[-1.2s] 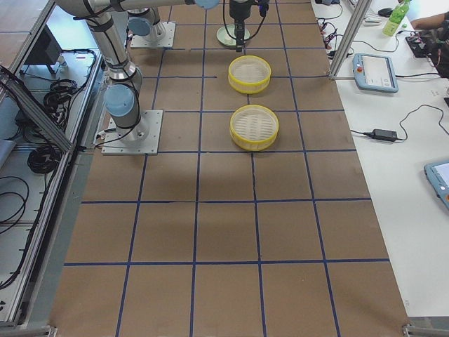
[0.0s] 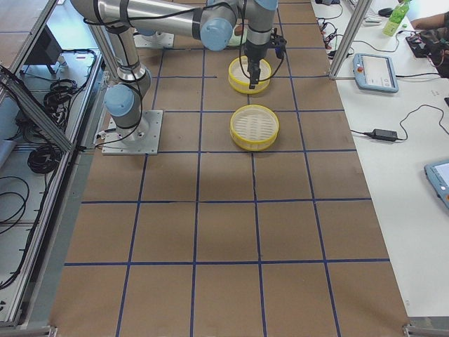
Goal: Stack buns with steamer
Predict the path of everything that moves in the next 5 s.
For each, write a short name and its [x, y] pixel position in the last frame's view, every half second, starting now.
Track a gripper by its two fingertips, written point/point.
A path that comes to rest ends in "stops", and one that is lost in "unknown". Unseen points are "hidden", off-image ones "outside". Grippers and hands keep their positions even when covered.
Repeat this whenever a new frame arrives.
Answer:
yellow steamer tray: [254, 127] [254, 127] [254, 127] [255, 124] [257, 118] [259, 105] [261, 87] [263, 69] [257, 64] [252, 64] [251, 65]
white bun: hidden hidden [232, 39] [235, 42] [240, 50] hidden hidden hidden hidden hidden hidden
left gripper: outside outside [229, 39]/[236, 37] [233, 42]/[237, 41] [241, 50]/[241, 47] outside outside outside outside outside outside
right gripper: [253, 89]/[253, 85] [253, 113]/[253, 109] [253, 137]/[253, 132] [255, 145]/[255, 140] [259, 137]/[259, 133] [259, 122]/[259, 119] [258, 102]/[258, 99] [256, 81]/[256, 79] [251, 75]/[252, 73] [247, 75]/[248, 72] [246, 76]/[247, 73]

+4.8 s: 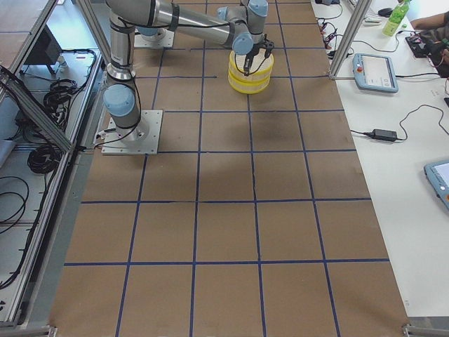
brown bun: hidden hidden hidden hidden hidden hidden [254, 49] [256, 53] [259, 59] [263, 64] [264, 67]
left gripper: outside outside outside outside outside [251, 38]/[250, 35] [253, 47]/[252, 43] [254, 48]/[253, 44] [254, 43]/[253, 40] [254, 38]/[253, 35] outside
right gripper: [246, 76]/[247, 73] [246, 77]/[247, 73] [246, 78]/[246, 73] [249, 74]/[250, 70] [249, 67]/[249, 63] [243, 55]/[243, 51] stops

